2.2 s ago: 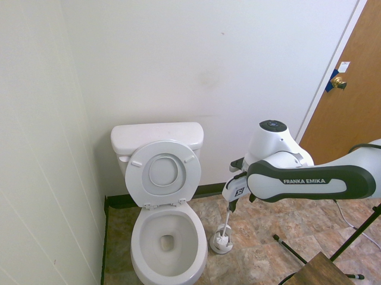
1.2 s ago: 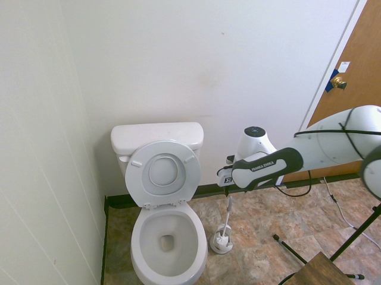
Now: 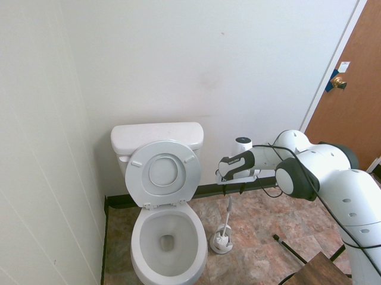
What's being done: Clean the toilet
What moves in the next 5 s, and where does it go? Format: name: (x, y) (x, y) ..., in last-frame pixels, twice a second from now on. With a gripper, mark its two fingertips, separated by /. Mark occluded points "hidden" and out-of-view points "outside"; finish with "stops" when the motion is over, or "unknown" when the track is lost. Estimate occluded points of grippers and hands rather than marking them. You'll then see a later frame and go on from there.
white toilet brush: (226, 224) (226, 224) (226, 224) (226, 224) (226, 224) (226, 224) (226, 224) (227, 226) (228, 229) (233, 226) (240, 220)
robot gripper: (224, 196)/(240, 194) (223, 200)/(239, 198) (222, 203)/(237, 202) (223, 204)/(236, 203) (224, 205)/(235, 204) (226, 206)/(233, 205) (228, 207)/(233, 206) (230, 211)/(235, 211) (233, 216)/(238, 216) (239, 214)/(243, 215) (247, 209)/(251, 209)

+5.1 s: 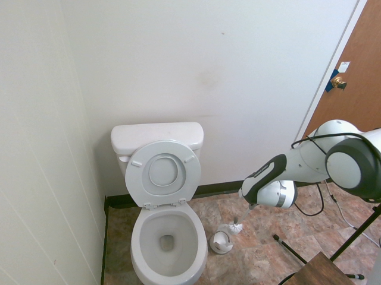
white toilet brush: (242, 218) (231, 217) (220, 216) (213, 227) (191, 229) (177, 226) (168, 222) (164, 221) (160, 224) (152, 232) (148, 241)
robot gripper: (249, 207)/(253, 208) (237, 205)/(241, 206) (225, 203)/(229, 204) (218, 210)/(223, 211) (195, 211)/(200, 212) (178, 209)/(183, 209) (165, 206)/(170, 206) (159, 206)/(164, 205) (154, 211)/(159, 210) (143, 221)/(148, 220) (138, 232)/(143, 231)

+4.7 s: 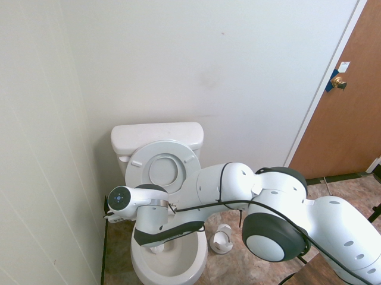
white toilet brush: (149, 235) (148, 244) (155, 252) (179, 243) (185, 226) (176, 214) (167, 223) (161, 230) (190, 217) (219, 204) (244, 194)
robot gripper: (139, 224)/(143, 223) (139, 236)/(144, 235) (150, 246)/(155, 245) (179, 235)/(183, 235) (185, 215)/(190, 214) (174, 203)/(179, 202) (166, 212)/(170, 212) (159, 221)/(164, 220) (192, 206)/(196, 206) (224, 191)/(229, 192) (251, 180)/(256, 181)

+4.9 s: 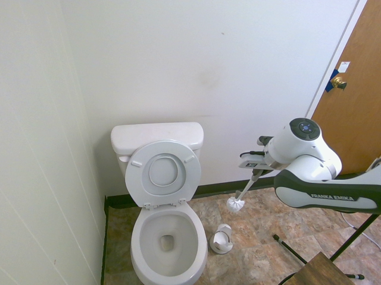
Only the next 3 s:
white toilet brush: (243, 192) (242, 204) (234, 218) (231, 224) (229, 226) stops
robot gripper: (252, 179)/(257, 180) (246, 191)/(251, 192) (237, 204)/(242, 205) (235, 209)/(240, 209) (232, 209)/(237, 210) (229, 209)/(234, 210) (229, 211)/(233, 212)

